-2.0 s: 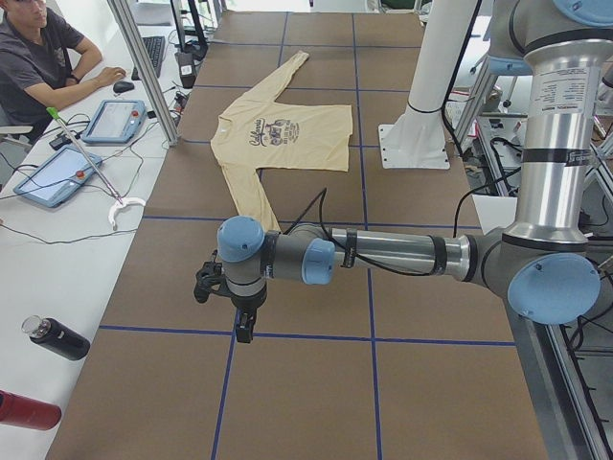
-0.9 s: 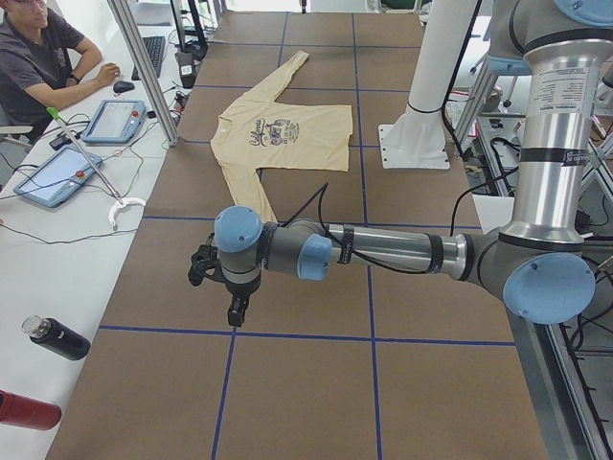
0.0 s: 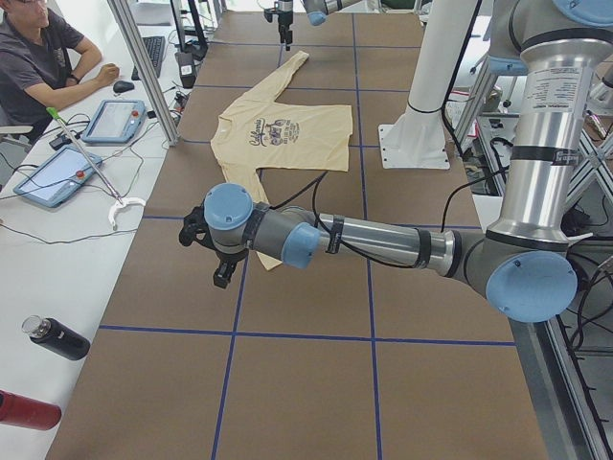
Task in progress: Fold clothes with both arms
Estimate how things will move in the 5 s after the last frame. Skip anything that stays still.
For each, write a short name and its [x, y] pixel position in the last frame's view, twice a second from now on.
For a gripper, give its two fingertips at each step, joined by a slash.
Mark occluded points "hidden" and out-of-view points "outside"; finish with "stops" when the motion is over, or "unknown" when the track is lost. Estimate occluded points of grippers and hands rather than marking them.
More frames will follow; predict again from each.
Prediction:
robot's right gripper: [288, 51]/[283, 44] [294, 54]/[289, 47] [300, 54]/[295, 47] [301, 55]/[297, 50] [302, 57]/[299, 51] [305, 57]/[301, 51] [306, 56]/[303, 51] [305, 57]/[303, 53] [303, 55]/[303, 55] [300, 50]/[300, 50] [284, 42]/[284, 42]

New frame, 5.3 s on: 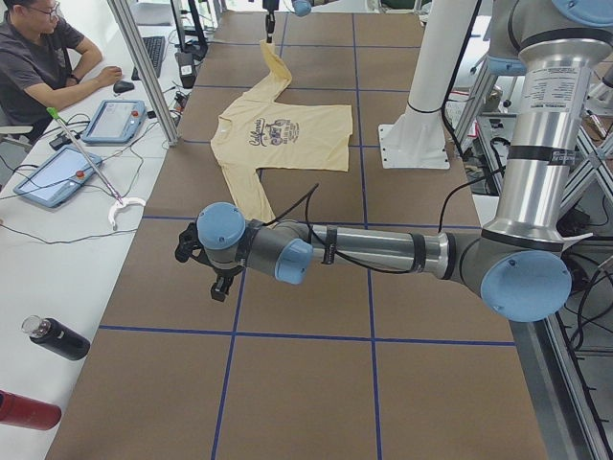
robot's left gripper: [225, 291]/[239, 260] [224, 293]/[238, 261] [223, 297]/[237, 265] [222, 303]/[235, 270] [219, 304]/[232, 272] [215, 304]/[228, 272] [211, 299]/[225, 267] [209, 283]/[222, 256] [240, 254]/[245, 229] [266, 254]/[268, 230] [272, 264]/[274, 241]
robot's right gripper: [269, 44]/[269, 44] [249, 66]/[249, 66] [239, 99]/[239, 99] [241, 116]/[241, 116] [249, 131]/[249, 130] [241, 135]/[241, 130] [240, 133]/[242, 123] [251, 119]/[254, 107] [267, 91]/[268, 79] [282, 66]/[279, 53] [291, 61]/[288, 49]

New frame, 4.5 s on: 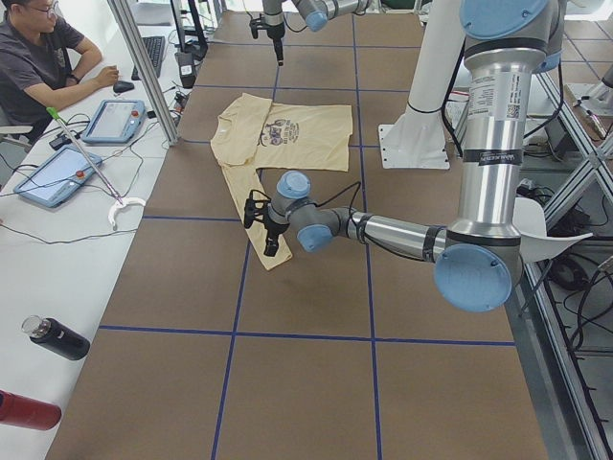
yellow long-sleeved shirt: [274, 149] [274, 149] [274, 149] [274, 149] [274, 149] [274, 149] [274, 147] [276, 143] [277, 139] [279, 135] [279, 133]
robot's left gripper: [266, 253]/[267, 230] [272, 264]/[273, 240] [272, 268]/[273, 247] [275, 271]/[276, 251] [275, 269]/[276, 256] [275, 260]/[276, 257] [277, 249]/[277, 248] [281, 212]/[281, 211] [271, 142]/[271, 141] [260, 85]/[260, 85] [263, 75]/[262, 75]
robot's right gripper: [281, 67]/[279, 54] [291, 61]/[288, 49] [293, 61]/[290, 49] [294, 61]/[291, 50] [294, 62]/[291, 50] [294, 61]/[291, 50] [294, 61]/[291, 50] [300, 56]/[297, 44] [309, 45]/[305, 34] [312, 41]/[308, 30] [312, 41]/[308, 30]

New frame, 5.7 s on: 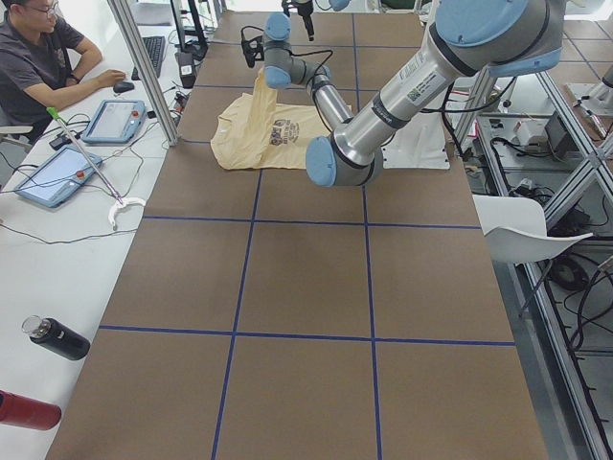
robot's left gripper: [268, 66]/[268, 65] [268, 81]/[268, 81] [275, 89]/[275, 89] [287, 88]/[285, 79] [289, 94]/[286, 73] [286, 113]/[283, 92] [299, 124]/[295, 103] [311, 121]/[307, 98] stops
robot's right gripper: [312, 41]/[308, 30] [312, 42]/[308, 30] [311, 42]/[307, 31] [310, 43]/[306, 32] [307, 44]/[303, 33] [303, 49]/[299, 39] [311, 71]/[309, 62] [329, 97]/[327, 88] [344, 110]/[343, 100] [349, 112]/[348, 102] [351, 112]/[350, 102]

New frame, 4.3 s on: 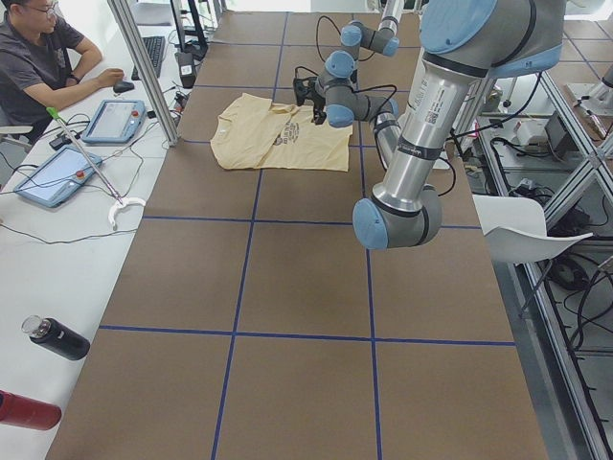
robot's left gripper: [312, 121]/[309, 99] [313, 121]/[309, 99] [313, 122]/[309, 99] [313, 124]/[309, 102] [313, 126]/[309, 104] [321, 142]/[317, 120] [341, 165]/[336, 147] [339, 171]/[336, 156] stops
robot's right gripper: [347, 111]/[346, 101] [350, 112]/[349, 102] [351, 111]/[351, 104] [351, 109]/[351, 107] [351, 106]/[351, 106] [348, 103]/[348, 103] [346, 100]/[346, 100] [343, 97]/[343, 97] stops

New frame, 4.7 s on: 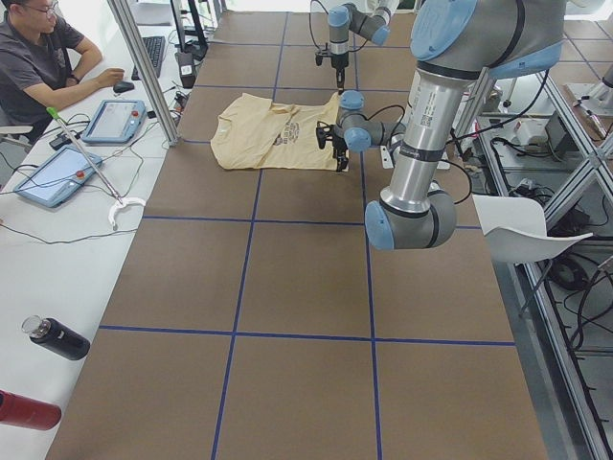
yellow long-sleeved shirt: [279, 133] [279, 133] [279, 133] [279, 133] [279, 133] [279, 133] [279, 132] [278, 130] [285, 130] [293, 129] [282, 130]
robot's left gripper: [338, 171]/[335, 158] [340, 171]/[337, 158] [344, 171]/[340, 158] [344, 172]/[340, 160] [344, 172]/[341, 161] [344, 171]/[342, 164] [344, 165]/[344, 165] [348, 154]/[348, 154] [356, 152]/[355, 152] [363, 150]/[363, 150] [346, 144]/[346, 144]
robot's right gripper: [342, 95]/[342, 95] [341, 95]/[341, 95] [341, 95]/[341, 95] [341, 95]/[341, 95] [340, 94]/[340, 94] [340, 94]/[340, 94] [339, 93]/[339, 93] [339, 92]/[339, 92] [352, 89]/[352, 89] [362, 87]/[362, 87] [338, 82]/[338, 82]

